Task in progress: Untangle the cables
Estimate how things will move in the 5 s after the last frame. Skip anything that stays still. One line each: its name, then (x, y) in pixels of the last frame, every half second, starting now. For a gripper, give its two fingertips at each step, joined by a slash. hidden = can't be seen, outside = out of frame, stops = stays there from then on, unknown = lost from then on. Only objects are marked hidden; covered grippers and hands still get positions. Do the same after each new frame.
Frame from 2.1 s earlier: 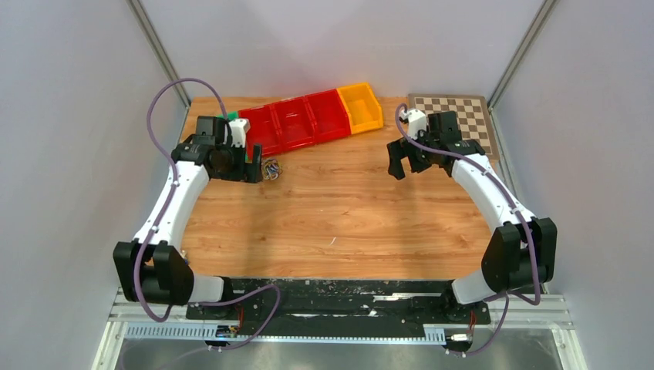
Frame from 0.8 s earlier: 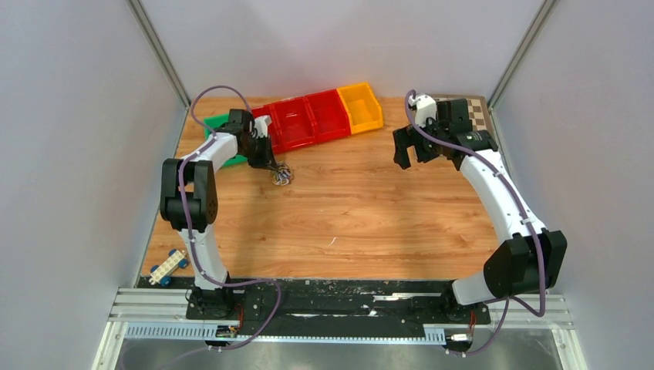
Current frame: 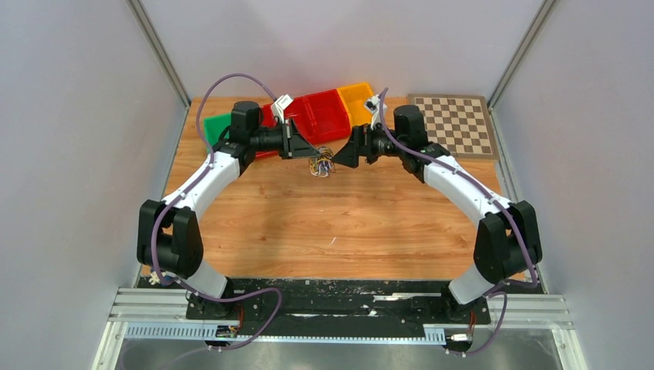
tangled multicolored cable bundle: (322, 163) (338, 163) (360, 163) (344, 175) (300, 200) (306, 189) stops
yellow cable: (323, 160) (342, 160) (370, 160) (393, 172) (404, 190) (400, 177) (389, 196) (389, 196) (389, 196) (393, 160) (414, 87)
blue cable: (322, 164) (333, 164) (348, 164) (325, 173) (290, 196) (296, 187) stops
blue cable: (322, 164) (318, 160) (311, 154) (277, 166) (240, 189) (262, 192) stops
yellow cable: (322, 162) (339, 162) (362, 162) (347, 172) (305, 195) (316, 183) stops
robot's left gripper: (320, 154)/(320, 154) (322, 153)/(322, 153) (278, 142)/(278, 142) (218, 154)/(218, 154) (183, 180)/(183, 180) (234, 185)/(234, 185) (224, 198)/(241, 201) (231, 183)/(249, 190) (231, 178)/(252, 186) (230, 175)/(251, 183) (230, 173)/(251, 180)
robot's right gripper: (332, 159)/(347, 153) (329, 161)/(329, 161) (388, 165)/(388, 165) (440, 180)/(440, 180) (473, 189)/(474, 189) (448, 166)/(448, 166) (434, 186)/(452, 182) (399, 205)/(418, 193) (401, 201)/(413, 192) (434, 172)/(434, 171) (431, 86)/(432, 86)

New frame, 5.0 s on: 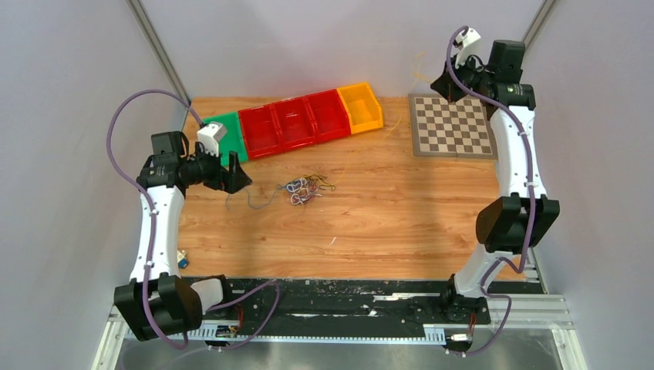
yellow cable: (414, 87) (404, 67) (397, 65) (434, 54) (471, 40) (397, 68) (360, 106) stops
robot's left gripper: (230, 173)/(251, 180) (271, 149)/(288, 165) (374, 136)/(383, 156) (330, 172)/(330, 172) (284, 177)/(284, 177) (287, 188)/(287, 188) (291, 195)/(291, 195) (348, 164)/(348, 164) (343, 174)/(347, 194) (294, 183)/(302, 187) (286, 190)/(300, 192)
robot's right gripper: (432, 86)/(432, 86) (417, 71)/(417, 70) (410, 73)/(410, 72) (458, 61)/(458, 61) (486, 47)/(487, 47) (390, 79)/(391, 79) (359, 99)/(366, 100) (376, 109)/(393, 104) (401, 145)/(417, 137) (341, 183)/(352, 171) (314, 194)/(327, 184)

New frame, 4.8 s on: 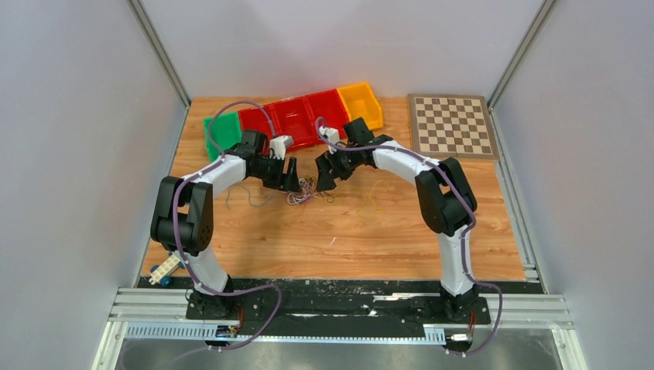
tangled multicolored cable bundle: (306, 191) (305, 190) (286, 162) (246, 131) (241, 124) (327, 193) (323, 195) (307, 181) (267, 151) (289, 173) (304, 175)
blue cable: (298, 190) (299, 190) (281, 159) (243, 130) (237, 123) (322, 188) (316, 188) (300, 175) (260, 146) (283, 161) (293, 161)
blue cable: (261, 196) (261, 196) (257, 178) (235, 154) (245, 150) (323, 218) (311, 203) (287, 192) (250, 176) (270, 182) (290, 186)
yellow cable: (312, 188) (309, 186) (296, 167) (275, 139) (273, 135) (331, 197) (328, 201) (313, 187) (266, 151) (286, 182) (299, 183)
robot's left gripper: (287, 189)/(301, 191) (293, 196)/(293, 196) (269, 154)/(269, 154) (216, 112)/(216, 112) (219, 101)/(219, 101) (316, 174)/(316, 174) (324, 170)/(324, 170) (301, 163)/(301, 163) (262, 127)/(262, 127) (288, 146)/(288, 146) (296, 143)/(296, 143)
robot's right gripper: (318, 190)/(331, 179) (323, 190)/(324, 190) (376, 195)/(376, 194) (434, 194)/(434, 193) (447, 207)/(451, 204) (364, 177)/(373, 151) (321, 182)/(323, 174) (331, 178)/(331, 177) (404, 194)/(405, 193) (336, 168)/(348, 144) (298, 169)/(298, 168)

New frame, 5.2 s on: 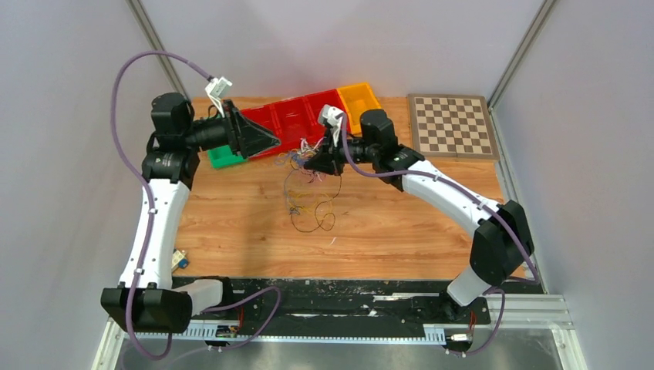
tangled multicolored cable bundle: (310, 176) (323, 173) (337, 166) (388, 177) (411, 184) (409, 183) (407, 181) (407, 180) (407, 180) (398, 176) (377, 167)
blue cable: (297, 160) (306, 156) (314, 149) (282, 132) (252, 112) (228, 88) (212, 87) (222, 72) (244, 83) (258, 110) (259, 134)
blue cable: (297, 187) (311, 188) (323, 187) (370, 185) (390, 185) (388, 184) (385, 183) (384, 183) (384, 183) (379, 181) (365, 178)
yellow cable: (305, 184) (314, 179) (323, 172) (376, 181) (400, 187) (398, 186) (396, 183) (395, 182) (395, 182) (388, 180) (370, 175)
robot's left gripper: (274, 133)/(281, 141) (282, 159)/(291, 177) (293, 166)/(293, 166) (263, 149)/(263, 149) (207, 73)/(207, 73) (203, 71)/(203, 71) (206, 82)/(206, 82) (211, 66)/(211, 66) (236, 55)/(236, 55) (250, 91)/(253, 91) (254, 116)/(270, 130)
robot's right gripper: (304, 166)/(305, 165) (310, 168)/(310, 167) (329, 157)/(330, 155) (387, 165)/(389, 164) (425, 197)/(426, 196) (419, 189)/(420, 188) (411, 171)/(413, 171) (412, 172)/(413, 172) (412, 172)/(413, 171) (410, 171)/(411, 171) (380, 157)/(381, 156)

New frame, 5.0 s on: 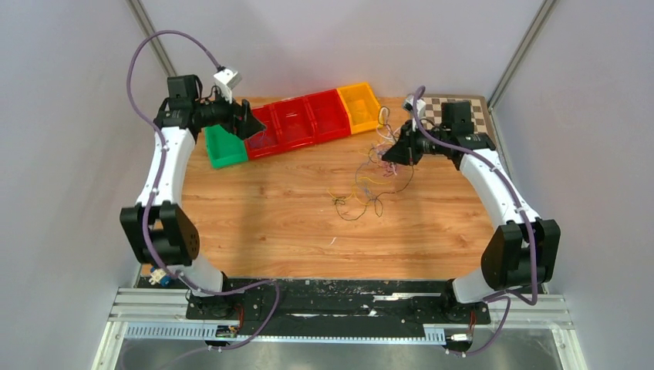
tangled multicolored cable bundle: (379, 167) (358, 167) (353, 167) (381, 169) (404, 190) (406, 187) (408, 185) (409, 185) (410, 185) (407, 183) (395, 183)
blue cable: (368, 177) (337, 188) (329, 189) (313, 163) (266, 73) (266, 94) (263, 117) (259, 125) (258, 127) stops
yellow cable: (372, 175) (352, 171) (347, 170) (374, 176) (396, 187) (397, 184) (399, 181) (400, 181) (401, 181) (397, 180) (384, 180)
robot's left gripper: (251, 114)/(267, 127) (311, 173)/(318, 193) (333, 178)/(333, 179) (306, 136)/(306, 136) (259, 51)/(259, 51) (256, 63)/(256, 63) (251, 99)/(251, 99) (244, 92)/(244, 92) (247, 122)/(247, 122) (244, 129)/(253, 130) (242, 96)/(260, 105)
robot's right gripper: (382, 158)/(383, 157) (352, 163)/(352, 161) (349, 164)/(349, 162) (378, 159)/(379, 157) (401, 187)/(403, 186) (403, 184)/(405, 182) (405, 180)/(407, 179) (407, 180)/(409, 179) (408, 181)/(410, 179) (406, 181)/(409, 180) (385, 165)/(386, 164)

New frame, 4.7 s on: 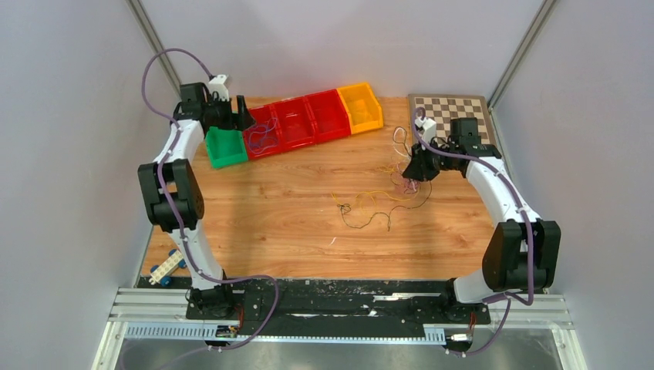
tangled multicolored cable bundle: (405, 182) (387, 183) (369, 185) (358, 185) (379, 177) (399, 176) (415, 186) (421, 191) (417, 183) (398, 201) (384, 213)
yellow cable: (394, 179) (376, 181) (357, 184) (341, 183) (342, 164) (329, 134) (286, 84) (266, 60) (309, 92) (327, 86) (345, 85)
robot's left gripper: (237, 119)/(256, 121) (282, 115)/(291, 134) (319, 171)/(320, 192) (327, 176)/(328, 191) (323, 182)/(323, 182) (282, 114)/(282, 114) (240, 47)/(240, 47) (231, 17)/(231, 17) (309, 45)/(309, 45) (332, 27)/(332, 27) (343, 44)/(343, 44)
robot's right gripper: (403, 175)/(404, 174) (365, 164)/(366, 162) (351, 177)/(351, 174) (348, 185)/(348, 182) (361, 176)/(362, 173) (399, 168)/(401, 167) (419, 187)/(420, 186) (421, 194)/(422, 193) (417, 178)/(419, 177) (412, 184)/(415, 182) (384, 159)/(395, 146)

